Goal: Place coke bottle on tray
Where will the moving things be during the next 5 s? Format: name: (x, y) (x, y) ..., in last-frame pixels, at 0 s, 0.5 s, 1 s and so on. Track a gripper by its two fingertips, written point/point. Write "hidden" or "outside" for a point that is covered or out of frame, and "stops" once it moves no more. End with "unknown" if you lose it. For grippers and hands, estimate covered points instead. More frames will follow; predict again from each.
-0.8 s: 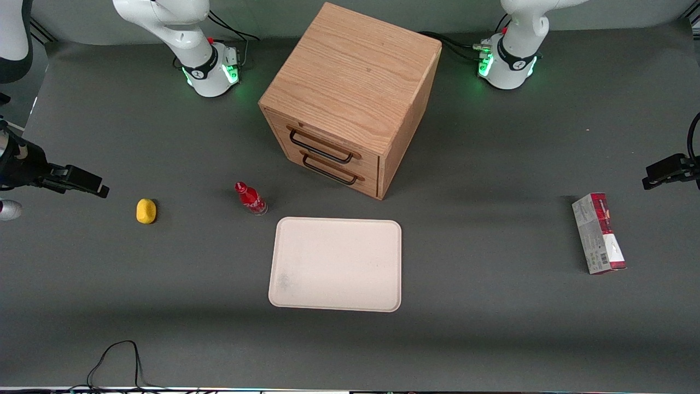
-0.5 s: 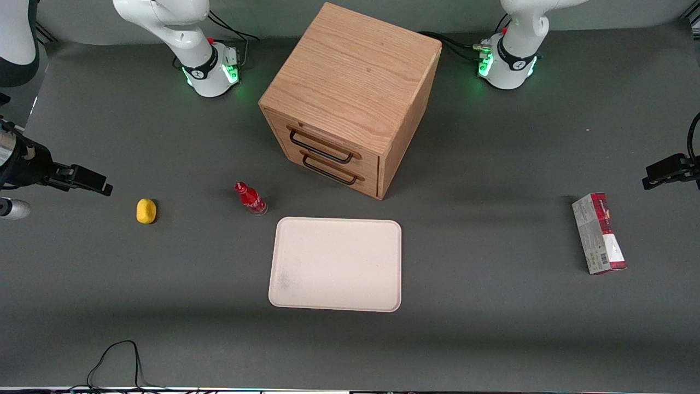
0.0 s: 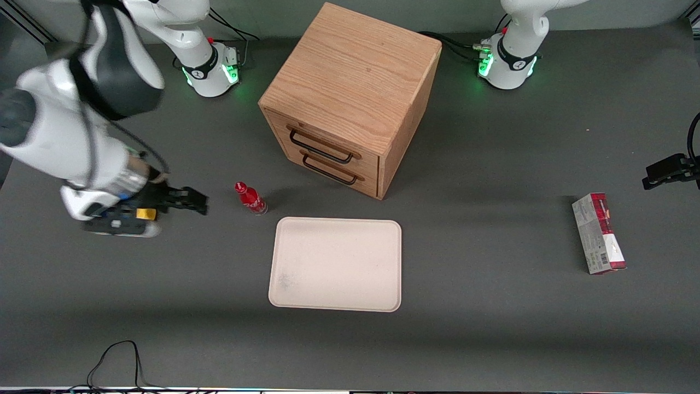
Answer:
red coke bottle: (250, 198) (250, 198) (250, 198) (250, 198) (250, 198) (240, 206) (217, 224) (234, 252) (272, 273) (281, 280) (282, 283)
gripper: (168, 209)/(204, 211) (223, 215)/(256, 216) (229, 196)/(260, 195) (230, 192)/(259, 191) (238, 193)/(248, 193) (234, 197)/(244, 196) (195, 210)/(208, 210) (210, 245)/(223, 244) (262, 268)/(274, 268) (266, 274)/(277, 274) (257, 280)/(282, 280)

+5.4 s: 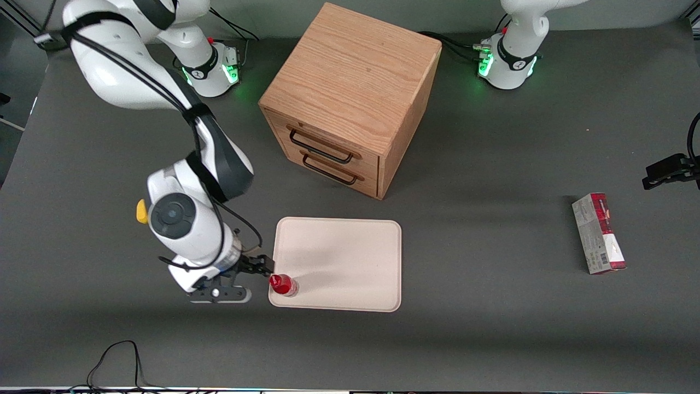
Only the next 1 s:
gripper: (230, 274)/(266, 273) (146, 227)/(183, 230) (93, 169)/(131, 173)

